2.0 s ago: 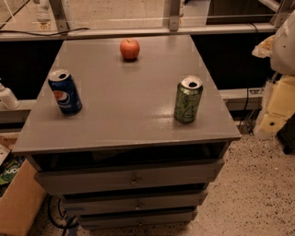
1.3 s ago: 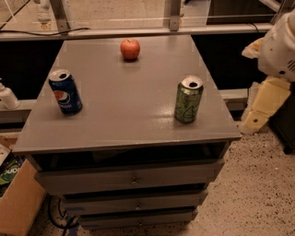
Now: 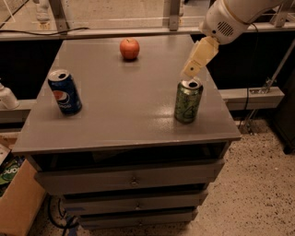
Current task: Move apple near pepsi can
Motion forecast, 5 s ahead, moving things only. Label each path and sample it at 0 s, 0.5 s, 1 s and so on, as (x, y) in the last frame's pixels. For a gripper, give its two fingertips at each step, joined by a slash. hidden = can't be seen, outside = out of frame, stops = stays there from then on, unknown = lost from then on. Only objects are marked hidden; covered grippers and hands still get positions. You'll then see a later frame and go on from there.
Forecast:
robot gripper: (185, 77)/(200, 28) (168, 64)/(185, 21) (145, 61)/(165, 20) (128, 62)/(150, 22) (129, 63)/(150, 23) (128, 62)/(148, 25) (126, 61)/(144, 29) (124, 61)/(140, 33) (123, 61)/(136, 36) (119, 62)/(131, 39) (115, 60)/(127, 40)

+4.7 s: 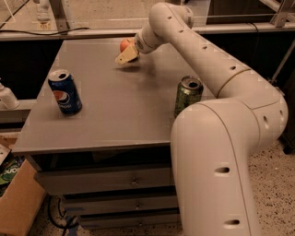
red apple: (130, 49) (130, 49) (131, 48) (132, 47) (133, 47) (132, 50) (129, 63) (119, 75) (109, 80) (100, 81) (95, 89)
green soda can: (188, 100) (186, 99) (181, 98) stops
robot gripper: (118, 62)/(129, 40) (117, 59)/(127, 40) (122, 54)/(126, 42) (122, 53)/(127, 40) (123, 53)/(128, 39) (122, 57)/(128, 42) (119, 71)/(124, 55) (109, 83)/(115, 66) (99, 89)/(106, 71) (91, 92)/(97, 73) (86, 101)/(92, 81)

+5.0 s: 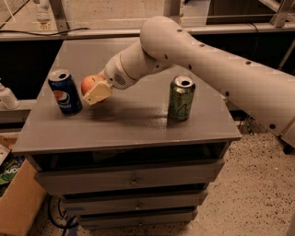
red apple: (95, 89) (91, 94) (89, 98) stops
robot gripper: (86, 101)/(92, 81) (82, 107)/(88, 86) (80, 112)/(87, 90) (80, 115)/(87, 93) (80, 115)/(87, 93) (81, 117)/(90, 90) (80, 124)/(96, 80) (92, 111)/(109, 70) (110, 89)/(128, 53) (131, 67)/(148, 36) (156, 43)/(171, 17)

